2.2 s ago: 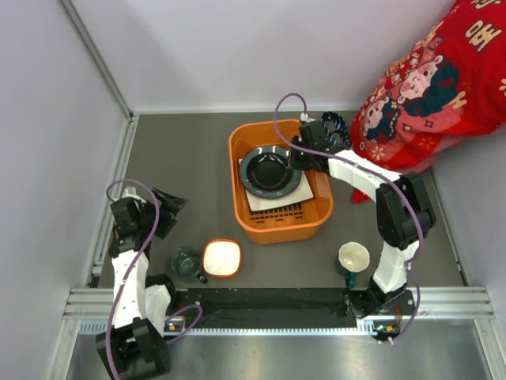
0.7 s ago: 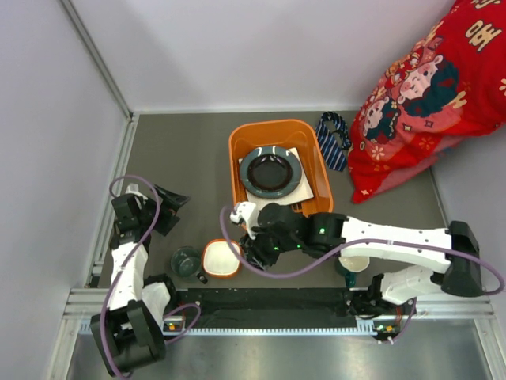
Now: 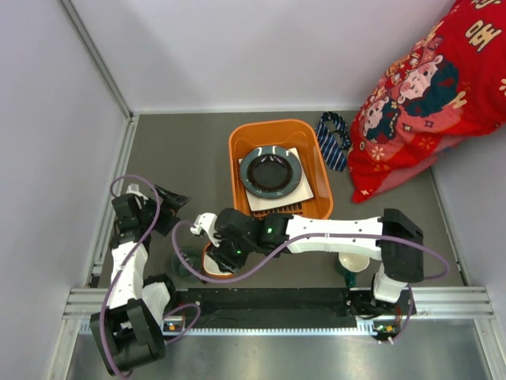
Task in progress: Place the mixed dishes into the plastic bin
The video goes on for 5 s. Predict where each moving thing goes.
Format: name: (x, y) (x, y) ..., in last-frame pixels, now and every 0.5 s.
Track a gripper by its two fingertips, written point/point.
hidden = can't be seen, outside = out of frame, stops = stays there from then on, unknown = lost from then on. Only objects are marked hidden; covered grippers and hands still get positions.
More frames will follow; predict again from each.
robot's right gripper: (221, 269)/(225, 260) (218, 273)/(221, 266) (219, 277)/(221, 271) stops

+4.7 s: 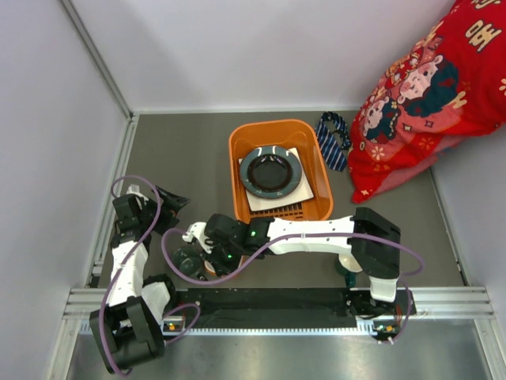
lime green bowl with white interior: (223, 258) (223, 258) (222, 257) (220, 253) (213, 250) (211, 242) hidden hidden (211, 215) hidden (202, 205)
robot's left gripper: (178, 219)/(188, 199) (178, 219)/(188, 199) (178, 219)/(188, 199) (178, 219)/(188, 200) (178, 219)/(188, 200) (182, 213)/(190, 194) (177, 204)/(186, 187) (180, 206)/(190, 190) (183, 207)/(192, 193) (184, 209)/(193, 198) (185, 210)/(193, 202)
robot's right gripper: (218, 274)/(218, 273) (218, 273)/(218, 273) (217, 268)/(217, 268) (216, 261)/(216, 261) (212, 259)/(212, 259) (207, 254)/(207, 254) (214, 242)/(214, 242) (216, 235)/(216, 235) (210, 230)/(210, 230) (203, 225)/(203, 225) (203, 222)/(203, 222)

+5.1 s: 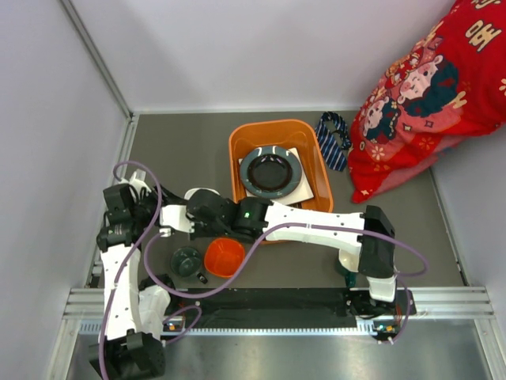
orange square bowl: (224, 258) (224, 258) (224, 258) (224, 258) hidden (224, 258) (224, 258) (224, 258) (226, 258) (231, 246) (242, 210)
robot's right gripper: (201, 221)/(201, 221) (195, 218)/(195, 218) (195, 227)/(195, 211) (211, 245)/(213, 225) (217, 291)/(217, 272) (215, 290)/(216, 273) (217, 279)/(218, 268) (220, 278)/(221, 271) (221, 276)/(221, 276) (228, 279)/(228, 279) (240, 217)/(240, 216)

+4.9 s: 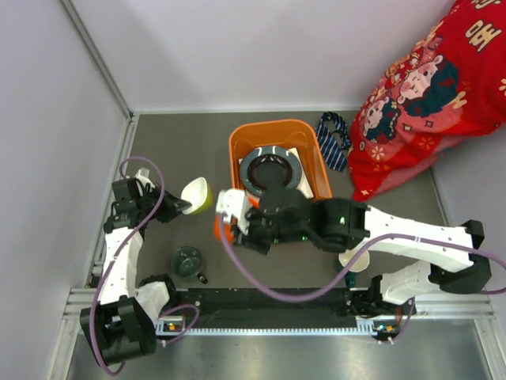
lime green bowl with white interior: (197, 196) (196, 196) (194, 196) (184, 179) (177, 169) (174, 165) (195, 149) (240, 134) (257, 137) (266, 145) (271, 152)
orange square bowl: (236, 220) (267, 167) stops
robot's left gripper: (189, 204)/(189, 204) (188, 204)/(188, 204) (186, 204)/(186, 204) (174, 184)/(174, 184) (167, 175)/(167, 175) (166, 175)/(166, 175) (177, 157)/(177, 157) (231, 132)/(231, 132) (244, 132)/(244, 132) (261, 139)/(261, 139) (263, 144)/(263, 144)
robot's right gripper: (232, 239)/(232, 239) (257, 171)/(257, 171) (259, 174)/(259, 174) (257, 179)/(257, 179) (259, 180)/(259, 179) (255, 183)/(263, 173) (263, 153)/(280, 137) (290, 171)/(310, 157) (303, 173)/(323, 159) (304, 179)/(325, 165) (304, 181)/(323, 168)

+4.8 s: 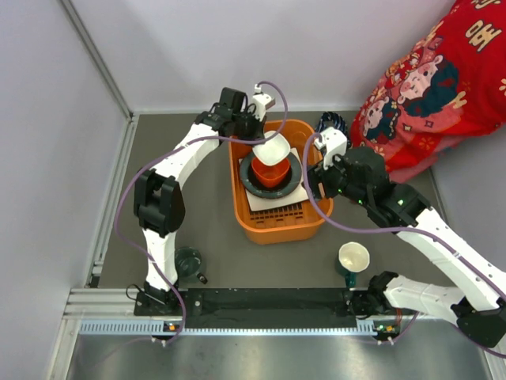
lime green bowl with white interior: (271, 150) (270, 156) (270, 162) stops
robot's left gripper: (263, 141)/(263, 141) (263, 146)/(263, 146) (262, 152)/(262, 152) (260, 155)/(265, 159) (259, 152)/(270, 160) (258, 144)/(270, 153) (252, 140)/(266, 149) (226, 129)/(246, 135) (200, 161)/(222, 164) (196, 179)/(217, 180) (193, 184)/(214, 185)
robot's right gripper: (304, 181)/(324, 168) (303, 182)/(323, 169) (303, 182)/(323, 169) (303, 183)/(323, 170) (303, 183)/(323, 170) (302, 183)/(322, 170) (303, 184)/(322, 171) (309, 197)/(330, 190) (311, 232)/(333, 228) (329, 247)/(347, 247) (336, 256)/(348, 257)

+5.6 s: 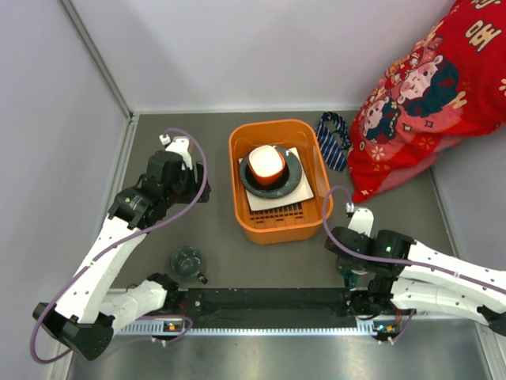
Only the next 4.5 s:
teal mug with cream interior: (353, 262) (343, 236) (326, 209) (309, 182) (313, 199) (313, 205) stops
robot's left gripper: (187, 188)/(209, 189) (187, 191)/(209, 191) (184, 194)/(206, 194) (184, 194)/(206, 194) (187, 195)/(209, 195) (187, 197)/(209, 197) (188, 200)/(209, 200) stops
robot's right gripper: (341, 257)/(342, 257) (337, 216)/(338, 216) (294, 171)/(295, 171) (292, 177)/(293, 177) (301, 200)/(302, 200) (300, 205)/(301, 205) (299, 206)/(300, 205) (298, 206)/(302, 205) (295, 204)/(306, 202) (287, 187)/(299, 185)

